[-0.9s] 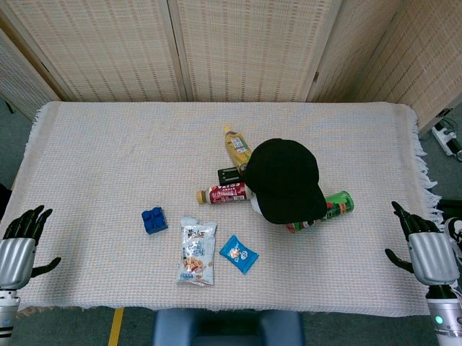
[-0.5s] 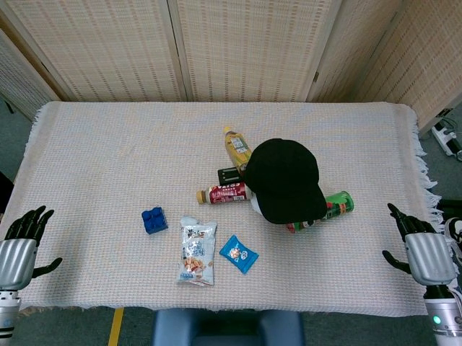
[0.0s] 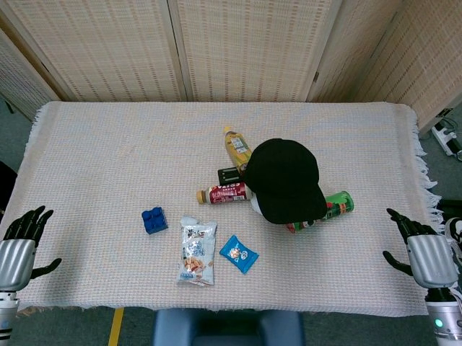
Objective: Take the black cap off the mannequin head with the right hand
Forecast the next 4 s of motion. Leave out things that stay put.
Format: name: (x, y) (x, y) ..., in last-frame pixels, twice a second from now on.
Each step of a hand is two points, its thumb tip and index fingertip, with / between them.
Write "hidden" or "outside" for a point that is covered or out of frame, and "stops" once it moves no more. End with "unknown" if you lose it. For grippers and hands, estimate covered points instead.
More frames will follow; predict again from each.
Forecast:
black cap: (284, 180) (284, 180) (284, 180) (283, 178) (285, 169) (302, 148) (340, 148) (337, 162) (333, 164)
right robot hand: (384, 252)/(388, 209) (355, 235)/(353, 199) (320, 225)/(317, 195) (304, 218)/(302, 192) (308, 208)/(305, 185) (324, 190)/(324, 168) (357, 184)/(356, 163) (349, 192)/(346, 169) (342, 209)/(340, 166)

